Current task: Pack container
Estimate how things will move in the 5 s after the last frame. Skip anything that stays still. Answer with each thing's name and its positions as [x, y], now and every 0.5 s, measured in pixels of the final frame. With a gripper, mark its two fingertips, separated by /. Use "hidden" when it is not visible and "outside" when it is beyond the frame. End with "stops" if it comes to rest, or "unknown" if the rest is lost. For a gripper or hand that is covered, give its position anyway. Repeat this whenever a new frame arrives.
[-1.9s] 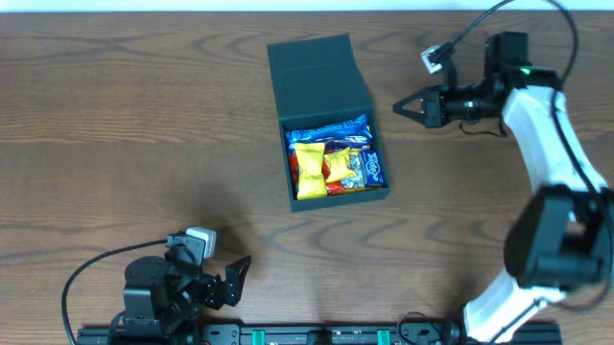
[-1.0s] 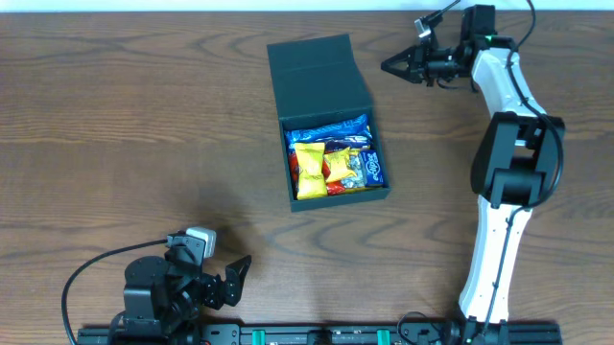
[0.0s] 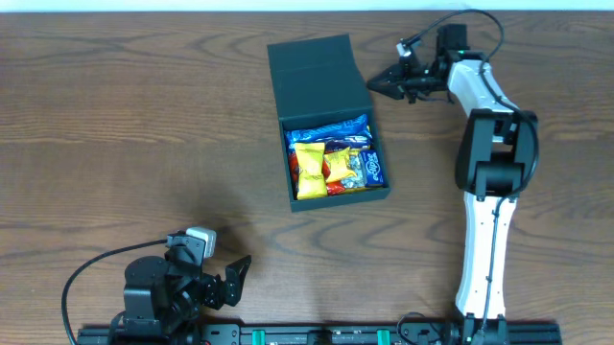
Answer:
dark green box with hinged lid: [328, 125] [324, 123] [321, 121] [321, 120] [319, 114] [319, 116] [321, 121] [318, 134] [317, 142] [316, 149] [316, 153]
robot's right gripper: [367, 84]/[367, 84] [351, 77]/[351, 77] [340, 77]/[340, 77] [338, 71]/[338, 71] [338, 63]/[338, 63] [325, 43]/[325, 43] [325, 26]/[325, 26] [318, 29]/[318, 29] [314, 49]/[314, 49] [307, 93]/[307, 93] [256, 145]/[256, 145]

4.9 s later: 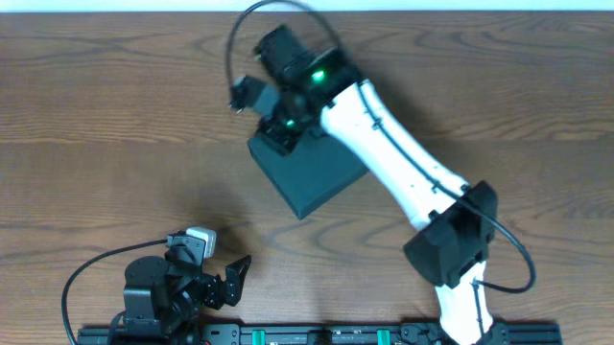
dark green box with hinged lid: [316, 153] [317, 152] [322, 150] [337, 143] [345, 140] [345, 140] [343, 140] [337, 139] [334, 139] stops
robot's right gripper: [264, 139]/[264, 139] [250, 166]/[250, 166] [252, 146]/[252, 146] [280, 112]/[280, 112] [287, 98]/[287, 98] [369, 88]/[369, 88] [413, 116]/[413, 116] [392, 154]/[392, 154] [396, 153]/[396, 153] [366, 172]/[366, 172] [339, 195]/[339, 195]

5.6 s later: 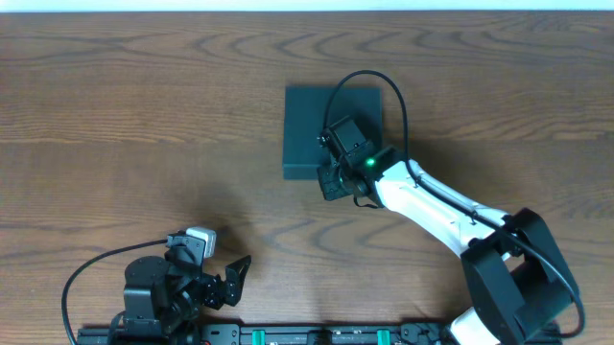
robot's right gripper: [332, 179]/[332, 179] [333, 170]/[333, 170] [323, 163]/[323, 163] [319, 167]/[319, 167] [342, 131]/[342, 131] [402, 158]/[451, 142] [427, 171]/[484, 154] [439, 171]/[496, 163] [436, 178]/[488, 177] [429, 195]/[476, 197] [429, 195]/[476, 197]

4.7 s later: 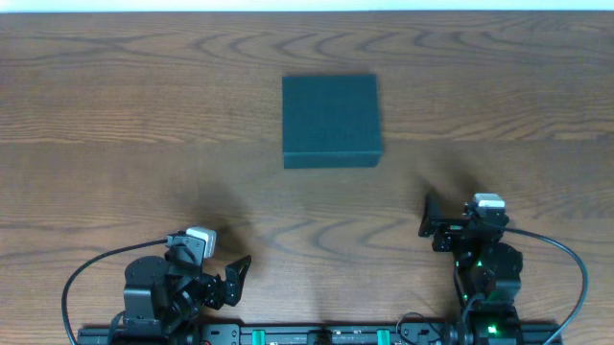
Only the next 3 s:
robot's left gripper: [209, 246]/[249, 259] [180, 183]/[231, 201] [140, 172]/[203, 179] [156, 184]/[208, 192] [157, 190]/[209, 194] stops

